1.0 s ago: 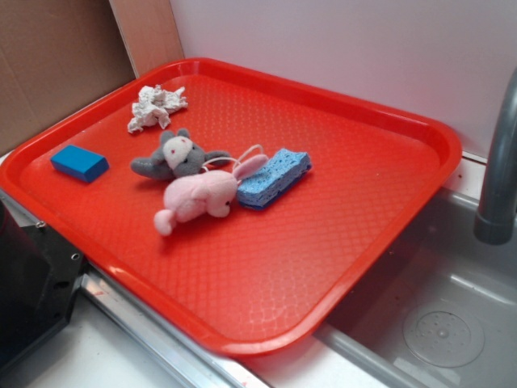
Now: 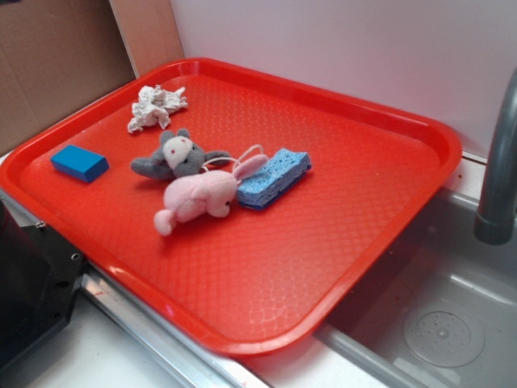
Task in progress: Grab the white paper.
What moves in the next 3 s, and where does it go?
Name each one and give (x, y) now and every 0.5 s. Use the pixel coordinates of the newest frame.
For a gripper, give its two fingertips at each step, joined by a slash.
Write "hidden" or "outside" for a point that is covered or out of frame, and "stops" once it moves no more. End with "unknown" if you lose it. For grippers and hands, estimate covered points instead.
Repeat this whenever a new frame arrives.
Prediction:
crumpled white paper: (156, 108) (156, 108) (156, 108) (157, 101) (159, 91) (161, 80) (162, 74)
robot's right gripper: (23, 4)/outside (91, 46)/(154, 25) (118, 90)/(173, 72) (130, 107)/(178, 92) (151, 111)/(172, 104) (156, 101)/(173, 95) (160, 57)/(180, 54)

